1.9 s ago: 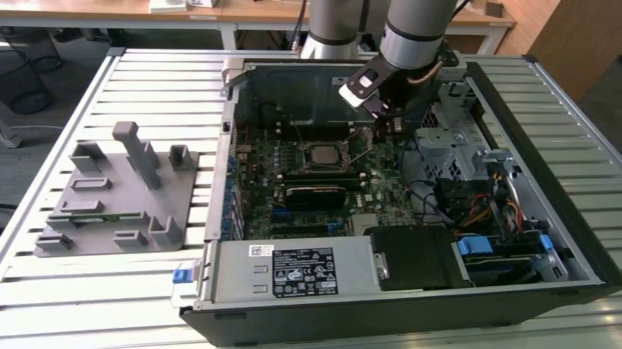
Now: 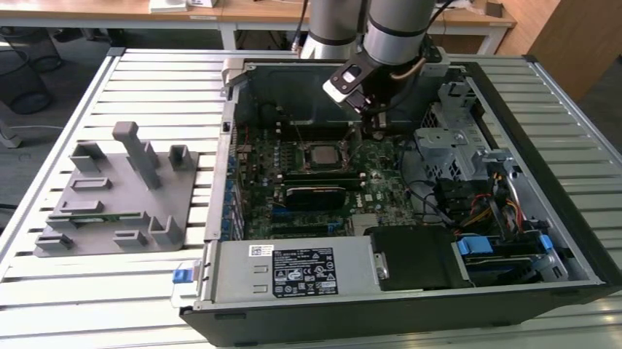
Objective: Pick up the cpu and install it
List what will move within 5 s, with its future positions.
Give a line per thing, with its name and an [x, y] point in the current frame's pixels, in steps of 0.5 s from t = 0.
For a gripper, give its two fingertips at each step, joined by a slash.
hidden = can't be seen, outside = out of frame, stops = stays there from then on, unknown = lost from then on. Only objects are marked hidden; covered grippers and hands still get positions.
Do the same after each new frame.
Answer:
metal CPU socket retention frame: [351, 143] [346, 144] [341, 145] [336, 145] [333, 147] [330, 150] [327, 153] stops
gripper: [364, 142]/[364, 141] [360, 141]/[360, 141] [356, 141]/[356, 141] [352, 141]/[352, 141] [350, 141]/[350, 141] [346, 142]/[346, 141] [341, 142]/[341, 142] [339, 142]/[339, 142] [336, 142]/[336, 142] [333, 142]/[333, 142] [330, 142]/[329, 142]

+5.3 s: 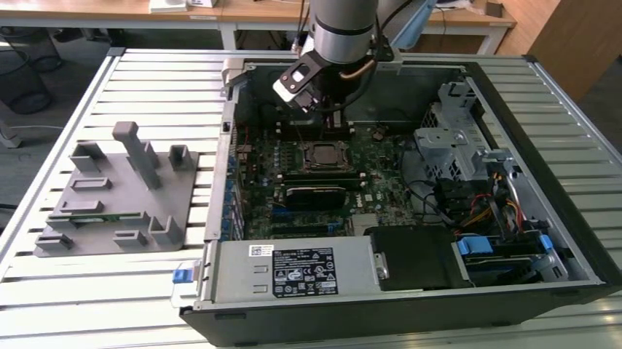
gripper: [327, 142]/[327, 142] [323, 142]/[323, 142] [319, 144]/[319, 143] [316, 146]/[316, 146] [315, 149]/[315, 148] [314, 151]/[314, 151] stops

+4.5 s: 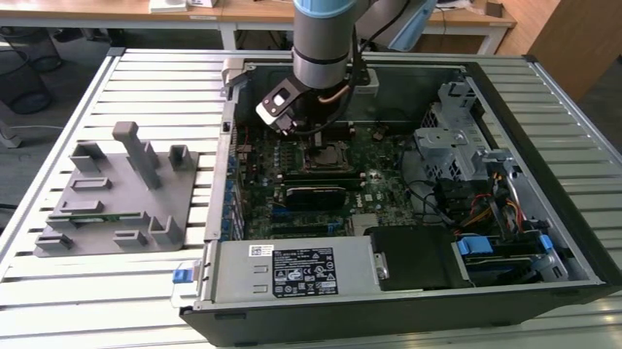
gripper: [311, 158]/[311, 157] [312, 154]/[312, 154] [312, 148]/[312, 148] [312, 143]/[312, 142] stops

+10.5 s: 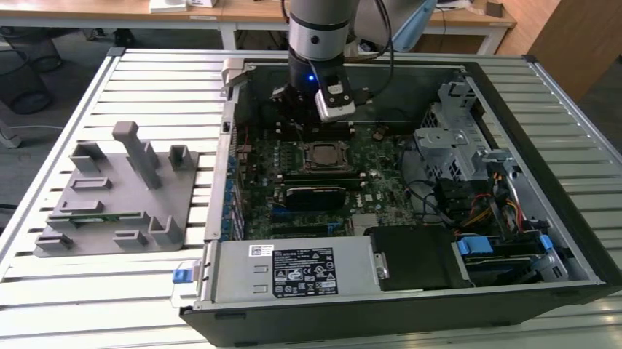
gripper: [306, 144]/[306, 144] [302, 144]/[302, 144] [292, 144]/[292, 144] [291, 144]/[291, 144] [291, 141]/[291, 141] [290, 139]/[290, 139] [286, 138]/[285, 138] stops

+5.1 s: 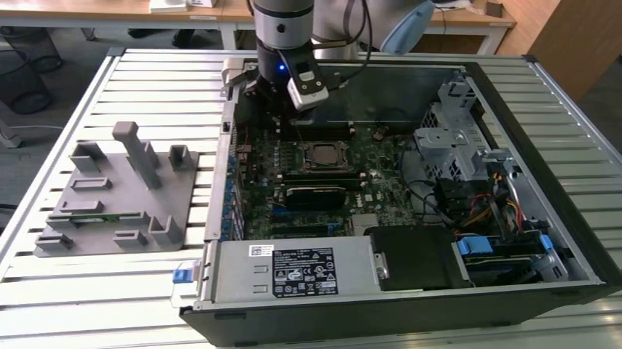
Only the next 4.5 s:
thin metal socket lever: [299, 137] [299, 137] [299, 137] [299, 137] [299, 136] [300, 135] [304, 134] [309, 133] [315, 134] [320, 135]
gripper: [284, 136]/[284, 136] [284, 134]/[284, 134] [284, 133]/[284, 133] [284, 132]/[284, 132] [285, 131]/[285, 131] [289, 130]/[288, 130] [296, 130]/[296, 130] [306, 130]/[305, 130] stops

